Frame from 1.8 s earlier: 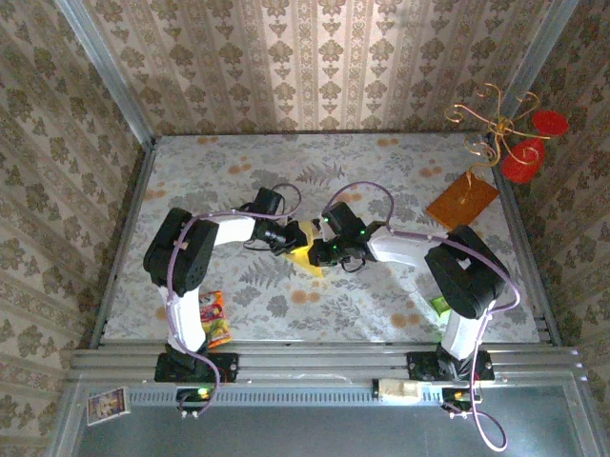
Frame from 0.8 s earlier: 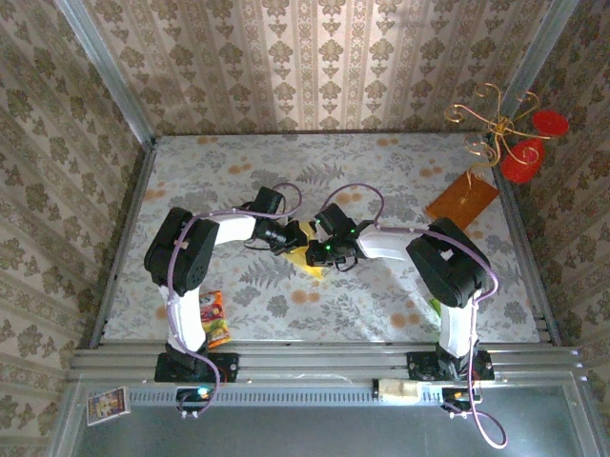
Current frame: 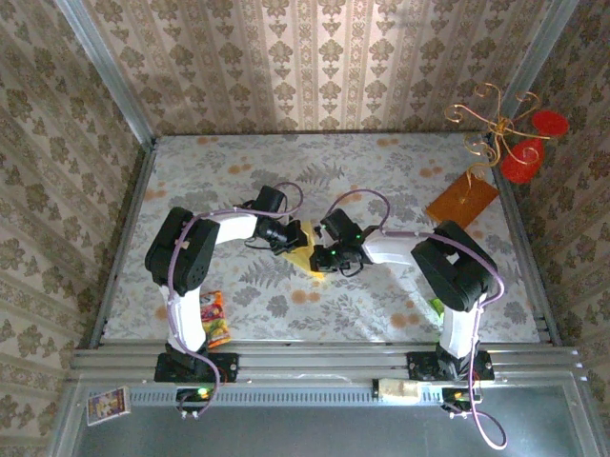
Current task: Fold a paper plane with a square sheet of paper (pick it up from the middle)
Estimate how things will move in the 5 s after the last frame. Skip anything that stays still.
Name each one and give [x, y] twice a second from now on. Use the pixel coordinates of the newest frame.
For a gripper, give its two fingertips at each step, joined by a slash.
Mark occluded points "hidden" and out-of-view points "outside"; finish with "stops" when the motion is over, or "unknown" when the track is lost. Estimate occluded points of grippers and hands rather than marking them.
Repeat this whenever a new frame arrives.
robot's left gripper: [306, 248]/[307, 247] [306, 248]/[306, 248] [306, 248]/[306, 248] [306, 248]/[307, 248] [307, 248]/[307, 248] [308, 245]/[309, 244] [313, 253]/[314, 253] [306, 245]/[307, 245] [288, 227]/[289, 227] [266, 212]/[268, 210] [250, 223]/[262, 215]
robot's right gripper: [314, 267]/[314, 267] [317, 272]/[318, 272] [321, 277]/[322, 277] [326, 280]/[327, 280] [316, 267]/[316, 267] [318, 268]/[318, 268] [318, 268]/[318, 268] [320, 269]/[321, 269] [320, 269]/[320, 269] [319, 268]/[320, 268] [311, 236]/[323, 238]

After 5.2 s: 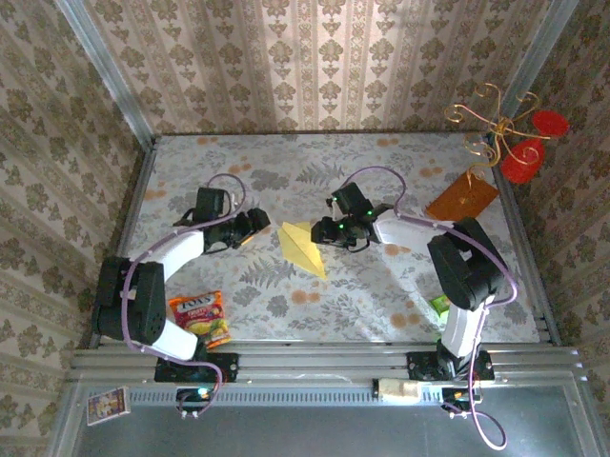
yellow folded paper: [301, 247] [301, 247] [301, 245] [300, 228] [300, 206] [301, 201] [302, 198] [301, 197] [296, 188] [281, 196] [275, 209]
robot's left gripper: [253, 234]/[269, 223] [256, 242]/[276, 225] [256, 238]/[276, 221] [275, 228]/[292, 214] [298, 215]/[307, 207] [304, 209]/[308, 205] [305, 207]/[307, 205] [303, 206]/[304, 205] [293, 203]/[295, 203] [287, 203]/[288, 204] [278, 220]/[279, 221]
robot's right gripper: [314, 238]/[325, 240] [312, 242]/[318, 243] [311, 240]/[312, 240] [310, 223]/[311, 223] [310, 201]/[310, 201] [312, 194]/[313, 195] [312, 195]/[313, 196] [313, 195]/[315, 199] [331, 193]/[341, 200] [357, 195]/[372, 202] [372, 201]/[388, 209]

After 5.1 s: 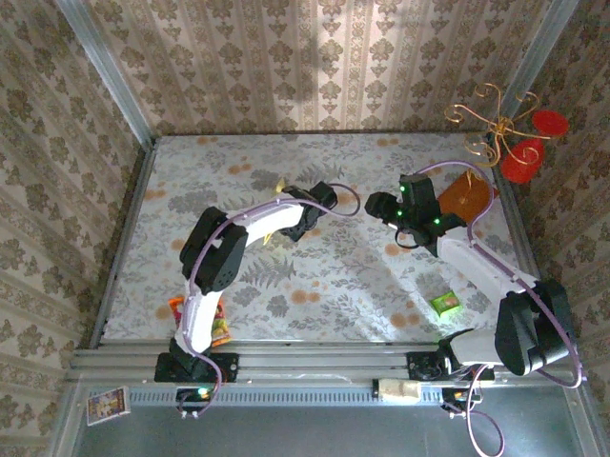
yellow folded paper: [274, 211] [281, 225] [285, 228] [289, 231] [296, 233] [304, 235] [313, 238] [317, 241] stops
robot's left gripper: [278, 222]/[279, 223] [281, 230]/[284, 234] [293, 230]/[300, 236] [283, 221]/[294, 224] [268, 233]/[277, 231] [273, 228]/[281, 226] [296, 240]/[300, 238] stops
robot's right gripper: [373, 202]/[389, 210] [374, 203]/[390, 212] [373, 205]/[388, 214] [371, 207]/[388, 217] [370, 209]/[386, 219] [366, 213]/[382, 224] [351, 227]/[364, 237] [331, 245]/[340, 253] [326, 245]/[334, 253] stops

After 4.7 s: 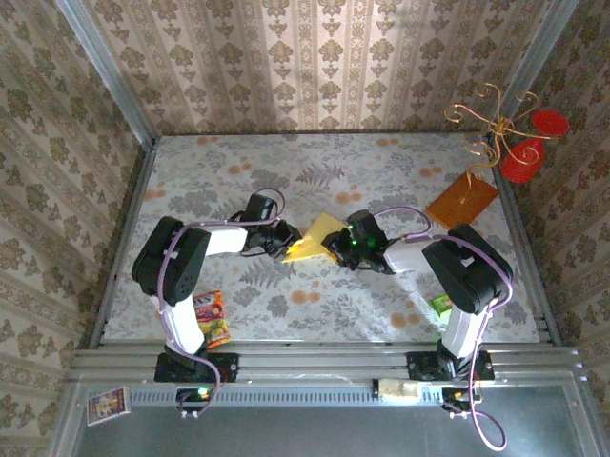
yellow folded paper: [318, 239] [318, 239] [319, 238] [322, 236] [336, 232] [339, 235] [341, 236] [341, 237] [340, 241] [329, 235] [322, 234]
robot's left gripper: [298, 244]/[301, 241] [299, 244]/[303, 239] [298, 244]/[305, 237] [291, 245]/[305, 237] [307, 245]/[325, 254] [325, 246]/[337, 264] [325, 244]/[334, 258] [328, 244]/[334, 253] [330, 247]/[332, 250] [321, 248]/[322, 249] [317, 240]/[317, 240]
robot's right gripper: [324, 244]/[330, 251] [326, 243]/[329, 249] [327, 244]/[328, 246] [333, 242]/[333, 242] [346, 239]/[346, 239] [348, 237]/[348, 237] [349, 237]/[350, 237] [350, 238]/[350, 238] [348, 235]/[351, 241] [363, 222]/[374, 238] [366, 227]/[379, 242]

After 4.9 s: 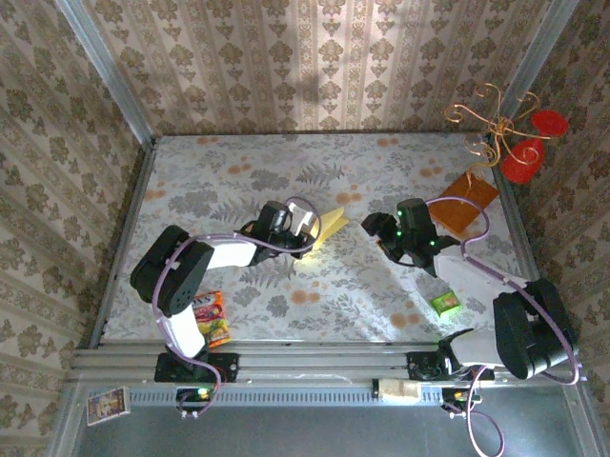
yellow folded paper: [321, 232] [324, 241] [324, 245] [323, 244] [322, 244] [321, 245] stops
robot's left gripper: [314, 241]/[314, 241] [319, 248]/[319, 249] [321, 252]/[322, 253] [320, 252]/[321, 252] [321, 252]/[322, 253] [321, 252]/[322, 253] [321, 253]/[323, 253] [312, 252]/[318, 253] [308, 259]/[313, 259] stops
robot's right gripper: [367, 224]/[379, 239] [361, 236]/[375, 250] [346, 235]/[362, 247] [335, 239]/[355, 247] stops

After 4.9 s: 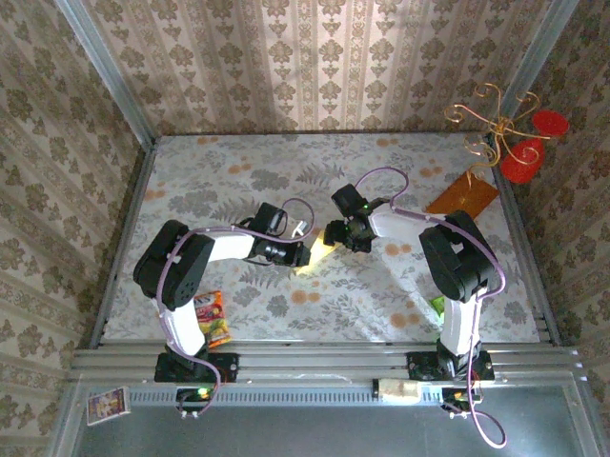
robot's right gripper: [334, 241]/[357, 245] [339, 238]/[364, 242] [326, 238]/[332, 240] [316, 233]/[320, 235] [326, 240]/[331, 241] [330, 240]/[335, 241] [326, 237]/[331, 239] [321, 241]/[325, 243] stops

